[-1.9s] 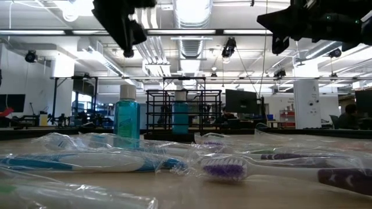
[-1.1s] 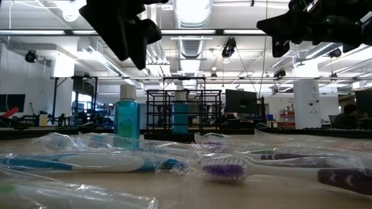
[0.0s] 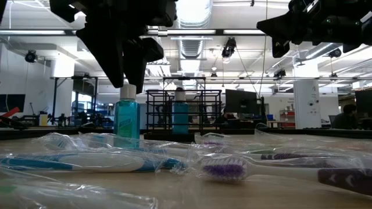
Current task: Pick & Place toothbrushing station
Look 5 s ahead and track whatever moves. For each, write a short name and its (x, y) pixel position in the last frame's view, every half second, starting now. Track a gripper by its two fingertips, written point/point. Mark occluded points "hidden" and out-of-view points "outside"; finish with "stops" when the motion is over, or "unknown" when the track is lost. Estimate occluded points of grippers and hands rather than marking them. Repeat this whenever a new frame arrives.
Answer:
teal mouthwash bottle with white cap: (127, 118) (127, 118) (133, 110) (164, 70) (190, 45) (190, 67) (191, 70) (191, 70) (190, 72) (189, 73) (188, 75)
robot's left gripper: (138, 91)/(120, 86) (136, 96)/(122, 93) (134, 93)/(125, 91) (169, 7)/(162, 1) (185, 34)/(182, 31) (188, 56)/(185, 54) (188, 59)/(185, 58) (189, 57)/(186, 56) (191, 52)/(188, 51) (187, 56)/(183, 55) (187, 57)/(182, 57)
robot's right gripper: (256, 25)/(256, 25) (256, 25)/(256, 25) (256, 25)/(256, 25) (256, 27)/(256, 28) (256, 29)/(256, 29) (256, 32)/(256, 32) (256, 33)/(256, 34) (256, 34)/(256, 34) stops

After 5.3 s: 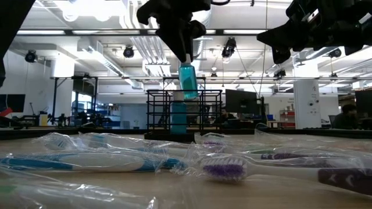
teal mouthwash bottle with white cap: (188, 77) (188, 92) (188, 102) (189, 110) (190, 113) stops
robot's left gripper: (186, 61)/(181, 61) (187, 73)/(182, 73) (189, 82)/(184, 83) (188, 94)/(183, 95) (190, 94)/(184, 95) (191, 93)/(184, 95) (192, 93)/(184, 95) (195, 87)/(185, 89) (193, 53)/(184, 52) (145, 2)/(143, 1) (114, 15)/(114, 15)

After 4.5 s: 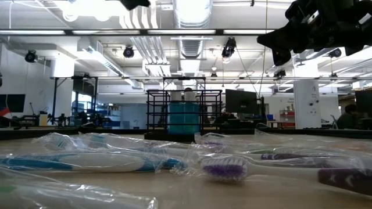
wrapped orange and white toothbrush: (325, 143) (325, 143) (325, 143) (325, 143) (325, 143) (325, 143) (325, 143) (327, 144) (322, 135) (298, 103) (256, 46)
robot's left gripper: (145, 2)/(143, 1) (114, 15)/(114, 15) (99, 36)/(99, 36) (98, 32)/(98, 32) stops
robot's right gripper: (257, 39)/(257, 39) (257, 39)/(257, 39) (257, 40)/(257, 40) (281, 47)/(281, 47) (285, 62)/(285, 67) (278, 105)/(278, 107) (307, 131)/(306, 133) (315, 153)/(314, 153) (313, 153)/(313, 153) (257, 86)/(257, 87) (235, 24)/(235, 25)

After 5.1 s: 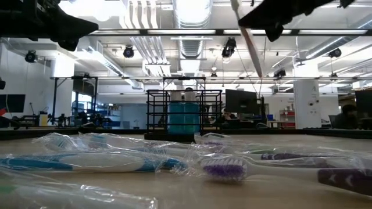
wrapped orange and white toothbrush: (248, 35) (260, 42) (266, 44) (246, 33) (215, 40) (209, 62) (205, 82) (204, 93) stops
robot's right gripper: (239, 24)/(239, 24) (257, 29)/(257, 30) (264, 31)/(264, 31) (251, 14)/(251, 15) (204, 28)/(204, 29) (205, 48)/(205, 48) (200, 69)/(200, 69) (199, 83)/(199, 83) (199, 79)/(199, 82) (208, 49)/(208, 55) (252, 17)/(252, 18)

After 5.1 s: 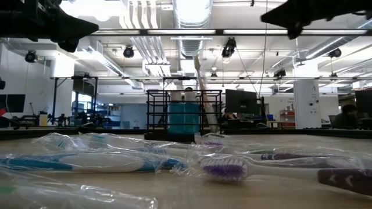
wrapped blue and white toothbrush: (148, 147) (148, 147) (148, 147) (148, 147) (148, 147) (148, 144) (149, 138) (150, 131) (143, 98) (124, 24) (118, 17)
robot's left gripper: (98, 32)/(98, 31) (98, 32)/(98, 31) (98, 31)/(98, 31) (106, 23)/(105, 22) (131, 44)/(127, 42) (120, 117)/(102, 113) (114, 142)/(94, 142) (113, 148)/(102, 149) (117, 85)/(113, 84) (108, 25)/(106, 24) (96, 39)/(95, 38)
robot's right gripper: (261, 19)/(261, 19) (282, 29)/(282, 29) (292, 26)/(292, 26) (293, 35)/(293, 35) (293, 36)/(293, 37) (293, 45)/(293, 45) stops

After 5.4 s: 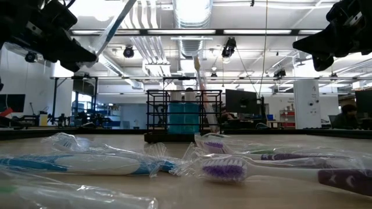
wrapped blue and white toothbrush: (116, 24) (109, 10) hidden (152, 28) (153, 52) (151, 55) (145, 66) (149, 77) (152, 82) (156, 85) (159, 88)
robot's left gripper: (94, 54)/(93, 53) (95, 45)/(93, 44) (108, 7)/(108, 7) (129, 25)/(128, 26) (136, 38)/(134, 39) (135, 38)/(133, 39) (132, 44)/(130, 45) (135, 51)/(133, 52) (147, 49)/(146, 50) (147, 56)/(145, 57) (154, 60)/(152, 60)

